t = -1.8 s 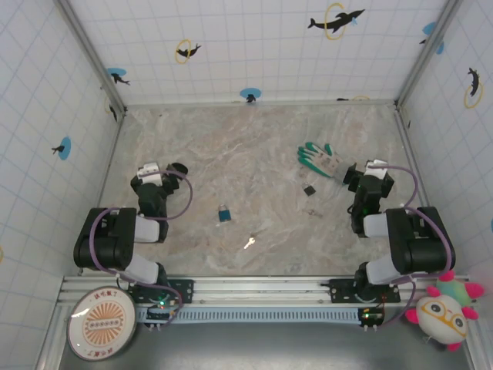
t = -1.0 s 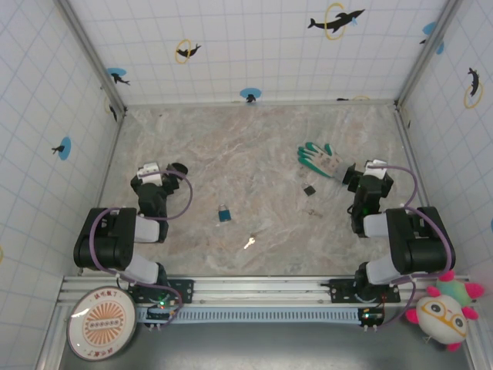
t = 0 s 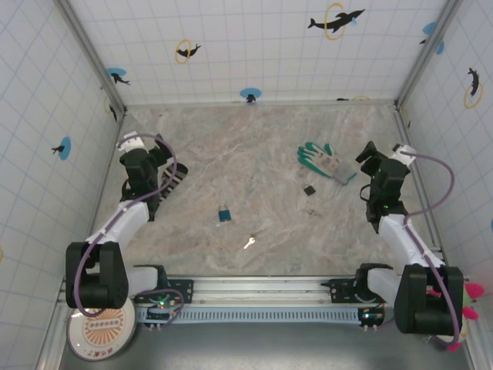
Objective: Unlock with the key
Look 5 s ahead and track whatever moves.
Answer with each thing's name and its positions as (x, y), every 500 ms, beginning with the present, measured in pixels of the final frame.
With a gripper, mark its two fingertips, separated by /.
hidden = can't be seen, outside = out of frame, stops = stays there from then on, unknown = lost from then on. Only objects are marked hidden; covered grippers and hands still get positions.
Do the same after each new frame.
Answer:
silver keys on a ring: (250, 240) (250, 240) (250, 240) (250, 240) (250, 240) (251, 241) (251, 241) (257, 223) (267, 193) (267, 179) (263, 177)
robot's left gripper: (134, 148)/(159, 136) (172, 166)/(186, 156) (204, 202)/(215, 195) (204, 214)/(214, 207) (202, 217)/(213, 209) (202, 218)/(212, 210) (202, 219)/(212, 211) (201, 214)/(212, 206) (209, 174)/(223, 172) (237, 176)/(245, 184) (260, 176)/(266, 187)
robot's right gripper: (370, 143)/(394, 158) (336, 157)/(347, 163) (282, 204)/(291, 205) (251, 224)/(261, 222) (252, 238)/(260, 235) (249, 236)/(255, 234) (251, 237)/(255, 236) (256, 229)/(256, 229) (267, 180)/(267, 180) (270, 170)/(270, 170) (261, 175)/(261, 174)

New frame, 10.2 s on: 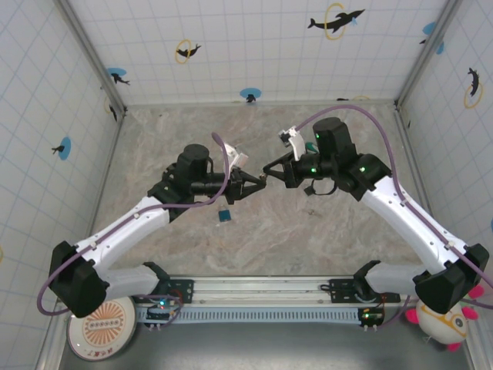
silver keys on a ring: (263, 177) (263, 178) (261, 178) (261, 191) (262, 191) (263, 191) (263, 191) (267, 187) (274, 176) (280, 162) (270, 164)
robot's left gripper: (264, 185)/(264, 186) (261, 186)/(261, 187) (258, 185)/(259, 185) (258, 197)/(258, 198) (260, 195)/(260, 196) (260, 196)/(260, 196) (260, 197)/(260, 197) (259, 199)/(260, 199) (248, 185)/(254, 191) (239, 158)/(246, 155) (258, 161)/(262, 154)
robot's right gripper: (265, 170)/(265, 170) (265, 170)/(265, 170) (275, 174)/(284, 170) (267, 178)/(272, 175) (261, 187)/(265, 184) (263, 189)/(267, 186) (264, 189)/(266, 186) (265, 189)/(265, 189) (277, 174)/(277, 174) (282, 163)/(283, 163) (270, 166)/(270, 166)

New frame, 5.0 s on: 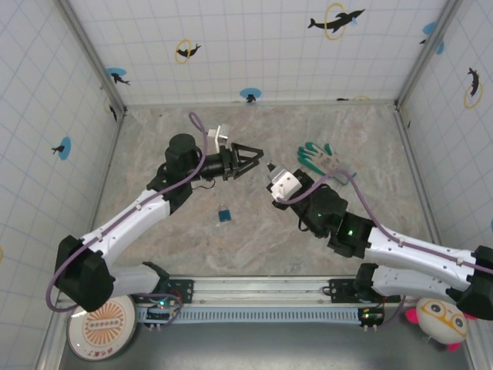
silver keys on a ring: (270, 164) (267, 164) (264, 163) (264, 163) (263, 163) (260, 158) (271, 162) (270, 159) (267, 161) (267, 165) (264, 170)
robot's left gripper: (259, 161)/(262, 154) (266, 163)/(268, 156) (267, 159)/(267, 158) (267, 156)/(267, 156) (262, 147)/(262, 147) (259, 144)/(259, 144) (270, 145)/(270, 145) (270, 142)/(270, 142) (267, 142)/(270, 142) (265, 153)/(270, 155) (267, 161)/(268, 162)
robot's right gripper: (270, 166)/(270, 166) (267, 166)/(268, 166) (265, 169)/(266, 169) (267, 173)/(270, 170) (283, 166)/(295, 159) (287, 158)/(296, 158) (278, 150)/(280, 151) (271, 156)/(272, 156) (269, 158)/(269, 158) (268, 162)/(268, 162) (265, 168)/(265, 168)

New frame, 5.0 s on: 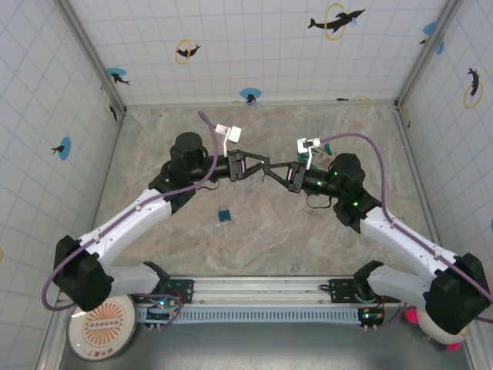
silver keys on a ring: (264, 170) (264, 170) (264, 169) (263, 168) (262, 168) (264, 166) (269, 163) (280, 173) (281, 184) stops
robot's left gripper: (267, 161)/(268, 162) (265, 160)/(265, 160) (264, 158)/(264, 158) (263, 155)/(263, 155) (263, 156)/(263, 156) (263, 155)/(263, 155) (247, 155)/(255, 154) (223, 185)/(240, 177) (216, 208)/(233, 200) (218, 215)/(234, 209) (219, 216)/(232, 212)
robot's right gripper: (265, 168)/(265, 168) (265, 170)/(265, 170) (269, 163)/(271, 162) (270, 158)/(272, 158) (262, 164)/(263, 164) (262, 164)/(263, 164) (272, 163)/(272, 163) (282, 172)/(282, 172) (282, 182)/(282, 182) stops

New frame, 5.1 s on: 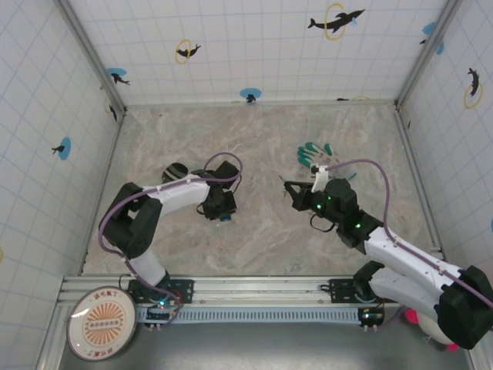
silver keys on a ring: (284, 185) (287, 185) (288, 184) (288, 182) (285, 181) (276, 177) (260, 184) (256, 182) stops
blue padlock: (225, 214) (227, 212) (228, 210) (230, 206) hidden hidden (246, 162) (247, 164) stops
robot's left gripper: (220, 216)/(231, 212) (222, 214)/(233, 211) (223, 214)/(232, 212) (227, 200)/(236, 197) (232, 174)/(242, 170) (238, 167)/(247, 162) (241, 163)/(249, 158) (242, 169)/(250, 163) stops
robot's right gripper: (286, 183)/(286, 183) (288, 184)/(289, 184) (291, 182)/(291, 182) (289, 181)/(289, 181) (288, 180)/(288, 180) (278, 176)/(279, 176) (263, 183)/(263, 183) (254, 181)/(254, 181) stops

